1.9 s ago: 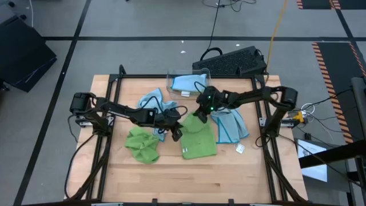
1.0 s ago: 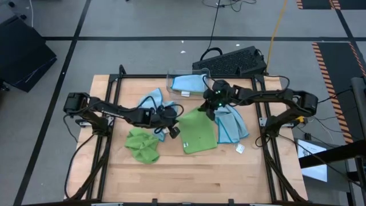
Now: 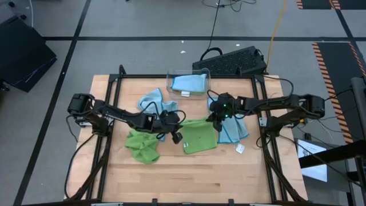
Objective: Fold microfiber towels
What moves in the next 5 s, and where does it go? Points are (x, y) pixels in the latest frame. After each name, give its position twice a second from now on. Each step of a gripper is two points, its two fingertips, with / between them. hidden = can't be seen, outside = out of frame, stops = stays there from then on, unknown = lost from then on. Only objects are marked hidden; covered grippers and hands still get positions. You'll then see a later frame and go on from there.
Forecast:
robot's left gripper: (183, 126)/(183, 126) (184, 125)/(185, 125) (187, 134)/(187, 134) (185, 138)/(185, 138) (185, 140)/(185, 140) (185, 143)/(187, 147) (188, 143)/(190, 148) (190, 136)/(191, 138) (189, 140)/(189, 140) (192, 139)/(192, 139) (193, 125)/(195, 129)
robot's right gripper: (206, 120)/(206, 120) (208, 124)/(208, 124) (210, 133)/(210, 133) (212, 135)/(212, 135) (214, 140)/(214, 140) (215, 143)/(215, 140) (212, 142)/(212, 140) (207, 139)/(208, 138) (209, 149)/(209, 149) (213, 150)/(213, 150) (215, 136)/(217, 135)

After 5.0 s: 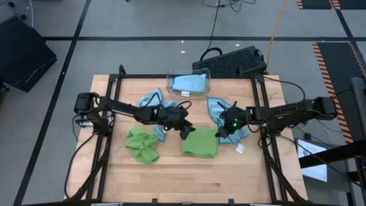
green microfiber towel: (200, 142) (200, 142) (200, 142) (200, 142) (200, 139) (197, 135) (193, 133) (192, 134) (190, 136) (192, 136) (192, 122)
robot's left gripper: (193, 125)/(195, 129) (193, 118)/(196, 126) (190, 126)/(194, 135) (192, 132)/(192, 136) (194, 131)/(194, 131) (192, 128)/(192, 128) (189, 127)/(189, 127) (189, 128)/(189, 129) (187, 128)/(187, 128) (187, 127)/(187, 127) (187, 114)/(187, 114)
robot's right gripper: (215, 136)/(217, 135) (219, 137)/(221, 135) (219, 131)/(221, 129) (219, 131)/(221, 128) (212, 125)/(214, 122) (202, 121)/(203, 114) (202, 120)/(201, 113) (197, 122)/(196, 114) (198, 128)/(195, 124) (196, 133)/(195, 129) (195, 118)/(195, 118)

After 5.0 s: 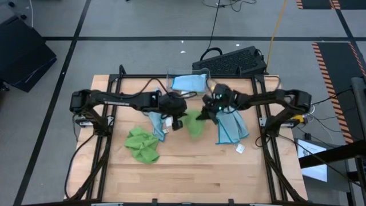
green microfiber towel: (192, 122) (192, 93) (190, 80) stops
robot's left gripper: (187, 114)/(187, 114) (183, 83)/(184, 84) (182, 70)/(182, 70) (181, 74)/(181, 75) (183, 74)/(183, 74) (180, 70)/(182, 72) (179, 65)/(183, 70) (186, 64)/(190, 68) (185, 75)/(186, 76) (185, 72)/(186, 73) (180, 62)/(181, 63)
robot's right gripper: (195, 118)/(195, 118) (196, 85)/(196, 85) (195, 71)/(195, 71) (196, 78)/(196, 78) (199, 76)/(199, 76) (199, 74)/(201, 72) (202, 71)/(205, 68) (207, 66)/(210, 63) (201, 65)/(203, 64) (198, 62)/(200, 62) (194, 58)/(196, 58)

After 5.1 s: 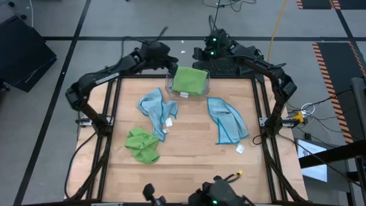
robot's left gripper: (177, 60)/(178, 60) (166, 68)/(167, 69) (165, 72)/(166, 73) (171, 66)/(172, 66) (185, 69)/(186, 70) (182, 77)/(183, 77) (176, 86)/(177, 86) (179, 79)/(181, 79) (188, 82)/(189, 82) (187, 89)/(188, 90) (184, 89)/(184, 90)
robot's right gripper: (192, 58)/(194, 58) (190, 76)/(191, 76) (192, 78)/(192, 78) (194, 71)/(194, 71) (212, 69)/(213, 69) (221, 70)/(221, 69) (222, 67)/(223, 67) stops

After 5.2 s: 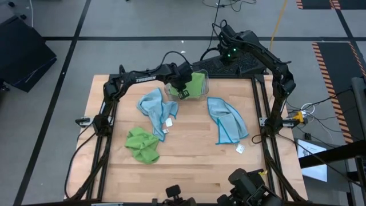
robot's left gripper: (182, 86)/(183, 87) (178, 90)/(178, 90) (180, 91)/(180, 91) (191, 85)/(191, 85) (191, 91)/(191, 91) (184, 80)/(184, 80) (175, 75)/(175, 75) (176, 83)/(176, 83) (178, 88)/(178, 88) stops
robot's right gripper: (223, 66)/(223, 65) (224, 66)/(224, 66) (224, 66)/(224, 66) (225, 67)/(225, 67) (226, 68)/(226, 68) (213, 67)/(213, 67) (196, 84)/(196, 84) (195, 89)/(195, 89) (197, 77)/(197, 77) (200, 79)/(200, 79) (200, 83)/(200, 83)

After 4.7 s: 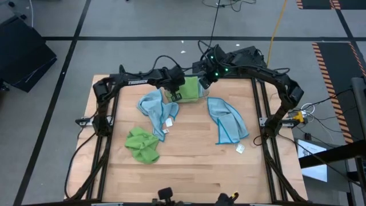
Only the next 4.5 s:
crumpled blue microfiber towel: (157, 111) (157, 111) (157, 111) (157, 111) (157, 111) (157, 111) (157, 111) (159, 112) (163, 114) (166, 117)
robot's left gripper: (177, 88)/(177, 88) (176, 82)/(176, 82) (157, 102)/(159, 104) (152, 132)/(159, 136) (155, 140)/(162, 144) (157, 140)/(164, 144) (158, 134)/(166, 136) (162, 137)/(168, 139) (162, 136)/(163, 137) (157, 135)/(157, 135)
robot's right gripper: (201, 82)/(201, 82) (201, 84)/(201, 84) (203, 87)/(203, 87) (204, 87)/(204, 87) (209, 86)/(209, 86) (215, 95)/(215, 95) (224, 105)/(224, 105) (225, 104)/(225, 104) (221, 100)/(221, 100) (219, 109)/(219, 107)

